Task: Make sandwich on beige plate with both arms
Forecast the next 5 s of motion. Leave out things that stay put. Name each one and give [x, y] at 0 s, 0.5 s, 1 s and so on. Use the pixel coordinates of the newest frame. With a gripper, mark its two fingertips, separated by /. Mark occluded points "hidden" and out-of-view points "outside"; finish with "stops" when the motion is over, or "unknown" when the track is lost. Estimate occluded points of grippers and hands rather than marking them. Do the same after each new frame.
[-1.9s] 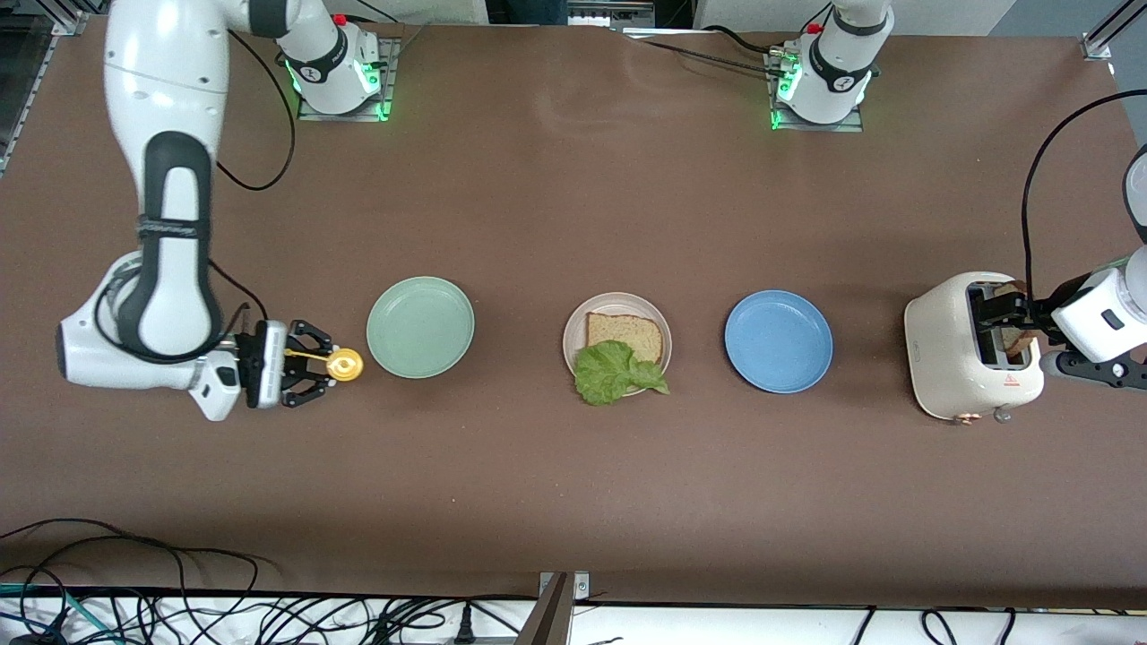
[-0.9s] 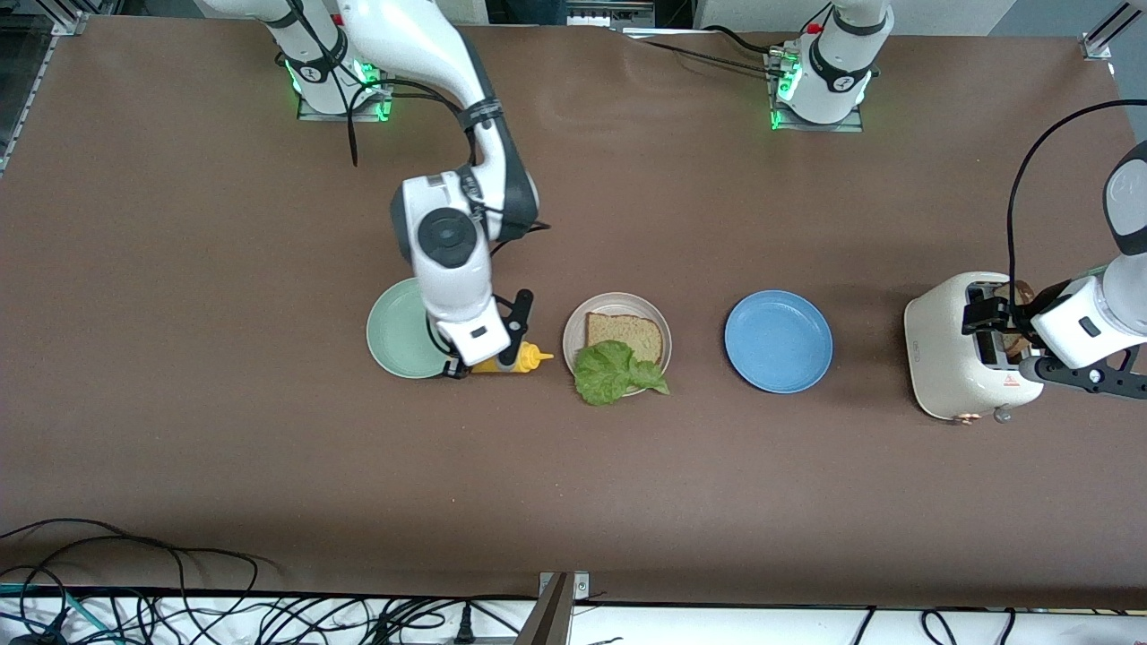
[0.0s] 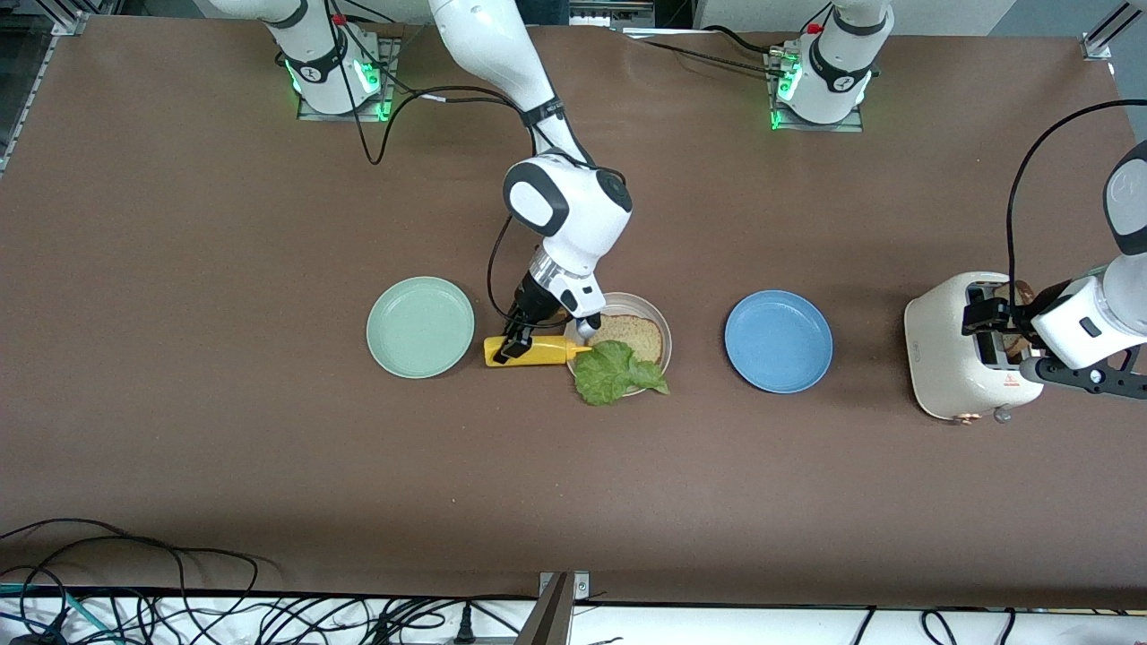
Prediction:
yellow mustard bottle: [534, 351] [536, 342] [542, 342] [525, 354] [443, 365] [356, 336] [269, 305] [261, 289] [271, 276] [277, 277] [279, 282]
toasted bread slice: [1014, 319] [1014, 319] [1014, 319] [1014, 319] [1014, 319] [1014, 319] [1014, 319] [1017, 312] [1021, 304] [905, 298] [750, 286]
robot's left gripper: [966, 328]/[1031, 341] [967, 329]/[1032, 342] [972, 330]/[1037, 342] [986, 330]/[1051, 341] [996, 330]/[1061, 341] [1011, 330]/[1068, 338] [995, 324]/[1028, 327] [1027, 316]/[1035, 317] [1049, 299]/[1055, 299] [918, 290]/[924, 290] [749, 275]/[754, 275]
robot's right gripper: [498, 361]/[499, 348] [505, 353]/[503, 341] [512, 353]/[510, 341] [494, 365]/[494, 351] [402, 372]/[410, 354] [302, 348]/[311, 329] [264, 317]/[270, 298] [265, 299]/[268, 281] [287, 291]/[289, 274] [293, 292]/[296, 276] [297, 299]/[299, 283]

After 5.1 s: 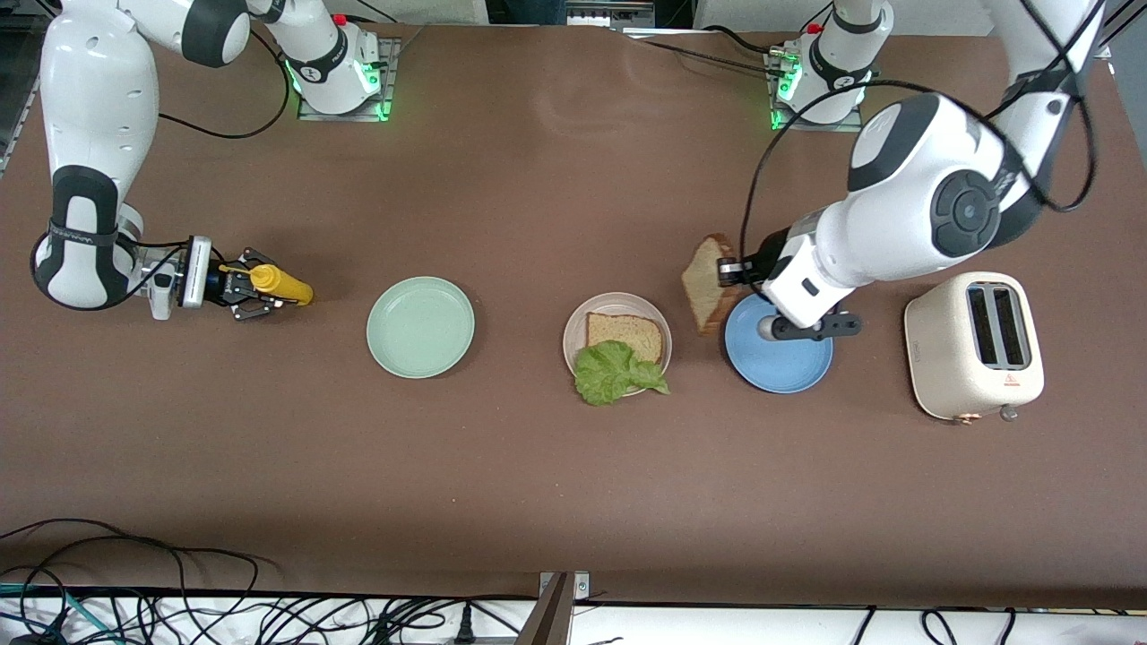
toasted bread slice: [710, 283] [628, 325] [604, 337] [611, 341] [618, 345] stops
robot's left gripper: [717, 278]/[722, 278] [637, 321]/[641, 321] [617, 336]/[620, 336] [623, 341]/[626, 342] [633, 346]/[648, 353] [675, 353]/[706, 371] [756, 359]/[801, 378] [860, 352]/[917, 367] [899, 327]/[970, 338] [909, 255]/[983, 264] [890, 245]/[964, 255]
robot's right gripper: [298, 299]/[300, 283] [294, 308]/[298, 276] [284, 313]/[291, 269] [232, 308]/[239, 262] [174, 324]/[177, 272] [164, 320]/[173, 267] [179, 318]/[201, 272] [165, 303]/[206, 274] [158, 269]/[223, 255] [133, 276]/[201, 271] [154, 282]/[222, 278]

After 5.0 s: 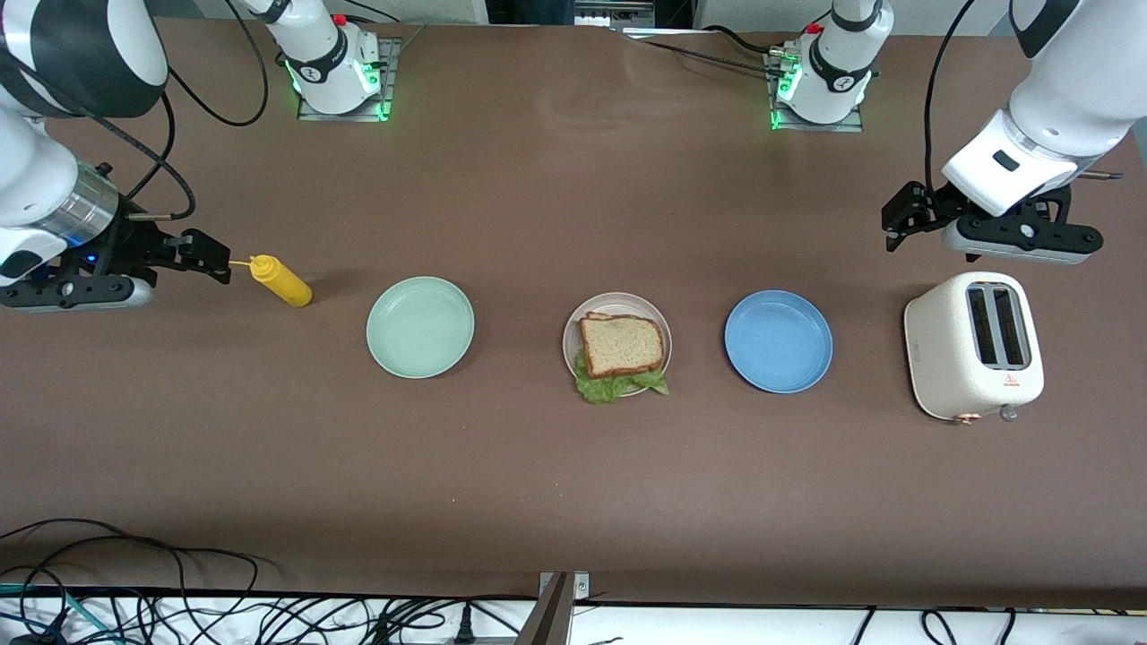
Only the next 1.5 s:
robot's left gripper: [891, 245]/[964, 255] [903, 242]/[977, 251] [899, 218]/[972, 228] [898, 217]/[971, 226]

